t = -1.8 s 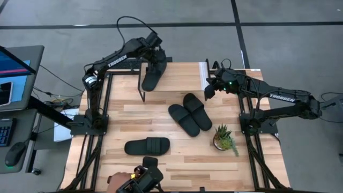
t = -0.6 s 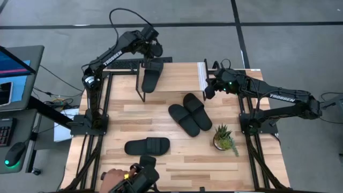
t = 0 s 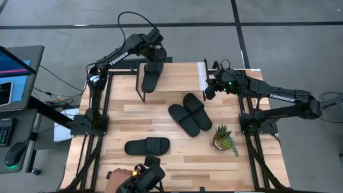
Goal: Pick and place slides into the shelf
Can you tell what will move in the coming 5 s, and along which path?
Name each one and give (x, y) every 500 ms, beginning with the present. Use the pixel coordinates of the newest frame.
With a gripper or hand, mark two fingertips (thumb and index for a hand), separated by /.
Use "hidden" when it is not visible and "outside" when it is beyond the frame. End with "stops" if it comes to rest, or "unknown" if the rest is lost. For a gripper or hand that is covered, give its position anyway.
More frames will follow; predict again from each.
black slide sandal: (153, 76) (153, 76) (152, 79) (152, 80) (151, 80) (150, 81) (147, 81) (146, 80) (145, 80) (140, 79) (140, 79)
human hand: (132, 174)/(138, 170) (130, 174)/(136, 169) (128, 182)/(133, 178) (127, 188)/(133, 184) (141, 191)/(148, 188) (141, 191)/(147, 188) (137, 192)/(143, 188) outside outside outside outside
robot's left gripper: (156, 59)/(156, 59) (154, 60)/(154, 60) (150, 65)/(150, 65) (150, 62)/(150, 62) (169, 69)/(169, 69) (162, 73)/(162, 73) (155, 68)/(155, 68) (160, 70)/(160, 70) (156, 74)/(156, 74) (148, 72)/(148, 72) (162, 64)/(162, 64)

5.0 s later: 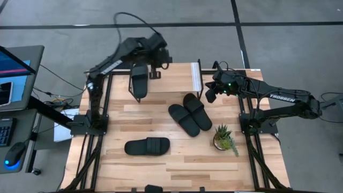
robot's left gripper: (162, 64)/(162, 64) (161, 57)/(161, 57) (140, 46)/(140, 46) (123, 46)/(123, 46) (129, 73)/(129, 73) (132, 92)/(132, 92) (135, 98)/(135, 98) (136, 101)/(136, 101) (136, 108)/(136, 108) stops
robot's right gripper: (205, 84)/(205, 84) (208, 83)/(208, 83) (210, 90)/(210, 90) (209, 91)/(209, 91) (208, 94)/(208, 94) (206, 101)/(206, 101) (199, 109)/(199, 109) (192, 113)/(192, 113) (186, 118)/(188, 114) (184, 118)/(186, 111) (185, 117)/(186, 112)

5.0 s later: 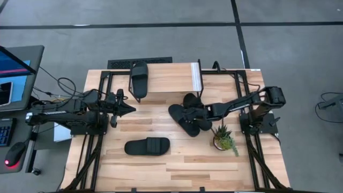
black slide sandal: (184, 120) (182, 120) (181, 122) (180, 124) (173, 105) (164, 75) (163, 68) (158, 69) (156, 69) (155, 70) (156, 72)
robot's left gripper: (136, 109)/(136, 109) (136, 109)/(136, 109) (136, 110)/(136, 110) (134, 110)/(134, 111) (120, 88)/(120, 88) (122, 91)/(122, 91) (122, 92)/(122, 92) (123, 91)/(123, 91) (126, 93)/(126, 93) stops
robot's right gripper: (185, 117)/(186, 112) (184, 113)/(184, 113) (184, 115)/(184, 115) (182, 116)/(182, 116) (176, 96)/(176, 96) (171, 63)/(171, 63) (167, 59)/(167, 59) (163, 61)/(163, 61) (162, 61)/(162, 61) (162, 62)/(162, 62) (163, 66)/(163, 66)

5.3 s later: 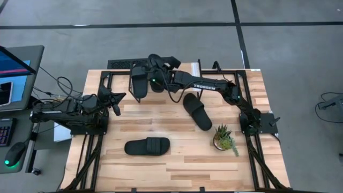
robot's right gripper: (162, 66)/(162, 66) (161, 66)/(161, 66) (161, 65)/(161, 65) (160, 70)/(160, 70) (157, 71)/(158, 70) (157, 72)/(158, 70) (158, 72)/(159, 70) (158, 74)/(160, 70) (158, 75)/(162, 67) (156, 73)/(161, 65) (175, 55)/(180, 51)

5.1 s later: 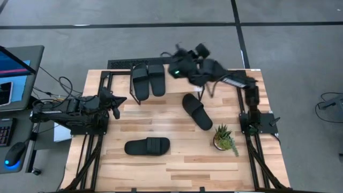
robot's left gripper: (127, 98)/(127, 98) (130, 117)/(130, 117) (141, 123)/(141, 123) (151, 125)/(151, 125) (150, 122)/(150, 122) (150, 119)/(150, 119) stops
robot's right gripper: (183, 54)/(186, 51) (199, 53)/(200, 53) (207, 46)/(207, 46) (204, 50)/(204, 50) (197, 81)/(197, 81) (207, 88)/(207, 88) (203, 106)/(203, 106) (200, 113)/(200, 113) (197, 108)/(197, 106) (198, 110)/(198, 104) (198, 113)/(197, 107)

